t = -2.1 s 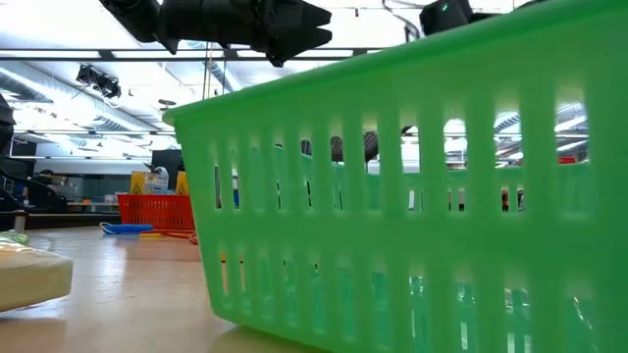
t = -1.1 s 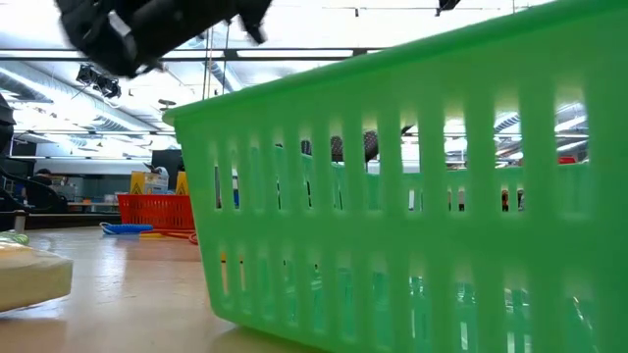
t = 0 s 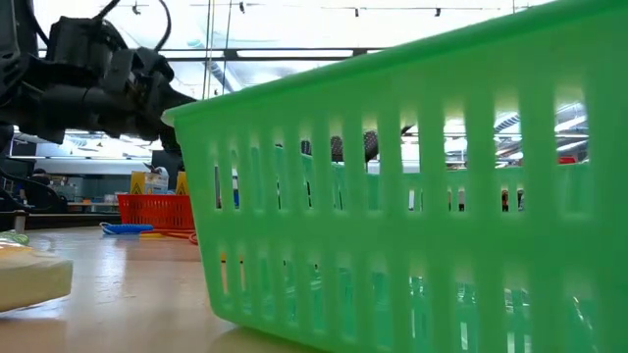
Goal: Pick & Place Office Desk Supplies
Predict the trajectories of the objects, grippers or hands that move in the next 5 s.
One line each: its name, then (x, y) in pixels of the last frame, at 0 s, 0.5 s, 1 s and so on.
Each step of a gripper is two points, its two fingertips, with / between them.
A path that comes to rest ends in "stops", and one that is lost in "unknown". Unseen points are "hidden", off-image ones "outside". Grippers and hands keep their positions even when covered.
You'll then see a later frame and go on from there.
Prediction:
blue coil keychain: (128, 228) (128, 228) (128, 228) (128, 228) (128, 228) (133, 228) hidden hidden (243, 74) (275, 43) (308, 11)
robot's left gripper: (226, 125)/(219, 112) (209, 184)/(207, 177) (192, 229)/(191, 228) (145, 201)/(141, 205) (135, 220)/(131, 227) (136, 232)/(135, 234) (158, 209)/(157, 210) (197, 144)/(197, 144) (243, 52)/(243, 52) outside outside
robot's right gripper: outside outside outside outside outside outside outside outside outside outside/(326, 7) outside/(322, 2)

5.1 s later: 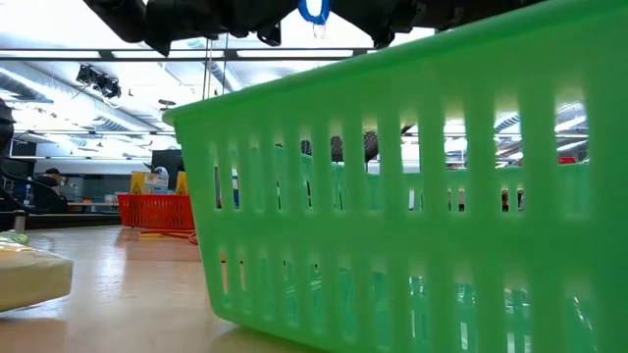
blue coil keychain: (314, 5) (318, 9) (320, 14) (323, 29) (329, 44) (417, 127) (416, 150) hidden hidden (459, 199) hidden
robot's left gripper: outside outside outside (312, 17)/(306, 10) (313, 46)/(308, 41) (313, 44)/(309, 39) stops
robot's right gripper: outside/(322, 4) outside/(322, 3) (323, 6)/(323, 7) (325, 21)/(325, 21) (351, 60)/(351, 60) (407, 98)/(408, 98) (410, 140)/(411, 140) (420, 152)/(420, 152) (443, 154)/(443, 154) (465, 175)/(466, 175) (453, 178)/(470, 179)

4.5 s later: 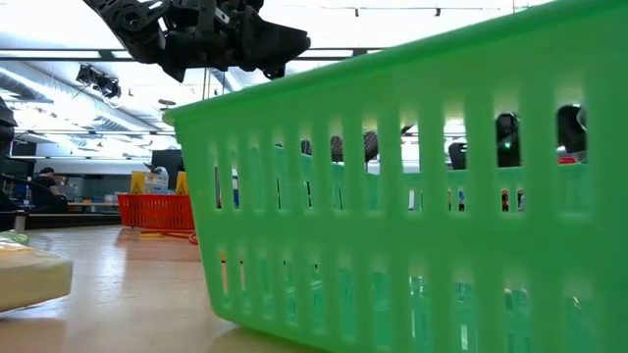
light green coil keychain: (8, 238) (8, 238) (8, 238) (8, 238) (8, 238) (8, 238) (8, 238) (14, 238) (24, 237) (34, 236) (37, 235)
robot's left gripper: (311, 40)/(306, 35) (311, 41)/(306, 35) (313, 48)/(309, 43) (309, 91)/(306, 88) (308, 78)/(304, 77) (267, 72)/(258, 68) outside (102, 49)/(70, 30) (16, 240)/outside (46, 240)/(18, 239) (90, 203)/(68, 205)
robot's right gripper: (465, 175)/(466, 175) (453, 178)/(470, 179) (414, 96)/(420, 108) (413, 59)/(412, 73) (380, 34)/(377, 47) outside/(398, 0) outside outside outside outside/(416, 10) outside/(416, 12)

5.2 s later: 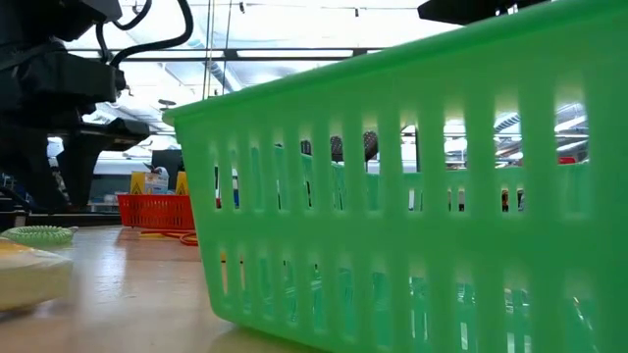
light green coil keychain: (37, 235) (37, 235) (69, 214) (100, 193) (195, 105) (277, 42) (318, 60) (341, 69) (352, 55) (362, 58) (371, 67)
robot's left gripper: (83, 211)/(58, 214) (96, 232)/(44, 244) (83, 245)/(80, 246) (134, 200)/(132, 200) (254, 43)/(252, 42) (295, 41)/(294, 41) (327, 41)/(328, 41) (354, 48)/(355, 47) (355, 46)/(355, 46) (358, 44)/(360, 37) (361, 52)/(360, 42)
robot's right gripper: outside/(417, 13) outside/(417, 13) outside/(417, 13) outside/(417, 13) outside/(417, 13) (369, 25)/(370, 38) (321, 20)/(331, 35) (328, 50)/(346, 59) (348, 59)/(350, 60) (358, 66)/(358, 66) (381, 70)/(382, 69)

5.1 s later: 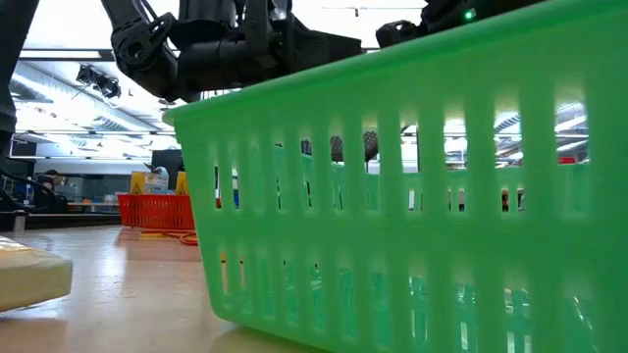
light green coil keychain: (371, 69) (368, 49) (412, 31) hidden (467, 138) hidden hidden hidden hidden hidden hidden
robot's left gripper: (362, 55)/(359, 45) (356, 46)/(343, 30) (346, 43)/(325, 24) (346, 43)/(325, 24) (346, 43)/(325, 24) (346, 43)/(325, 24) (346, 43)/(325, 24) (345, 46)/(324, 27) (349, 48)/(331, 30) (281, 50)/(274, 37) (241, 117)/(239, 109)
robot's right gripper: (385, 70)/(386, 69) (364, 54)/(365, 54) (435, 40)/(434, 41) (486, 123)/(485, 124) (467, 145)/(468, 146) (462, 165)/(462, 165) (460, 197)/(460, 197) (445, 198)/(450, 197) (432, 196)/(451, 195) (397, 159)/(415, 162) (393, 98)/(408, 105)

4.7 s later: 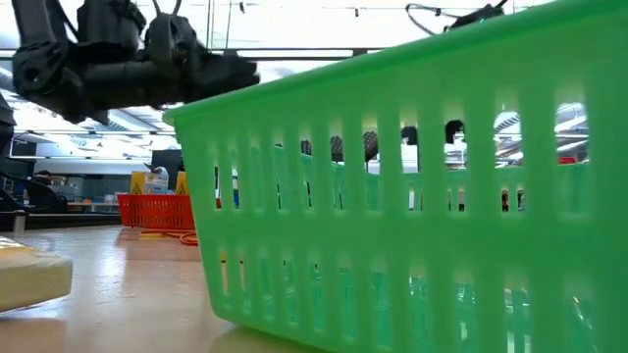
robot's left gripper: (260, 77)/(256, 65) (235, 123)/(234, 115) (235, 119)/(233, 112) (205, 78)/(181, 66) (174, 82)/(138, 68) (186, 91)/(154, 82) (190, 100)/(160, 94) stops
robot's right gripper: (390, 137)/(406, 142) (400, 72)/(415, 81) (421, 6)/(425, 27) outside outside/(430, 28) (430, 137)/(428, 150) (420, 226)/(417, 219) (423, 246)/(417, 238) (407, 263)/(402, 258) (406, 224)/(406, 223) (406, 120)/(406, 120)

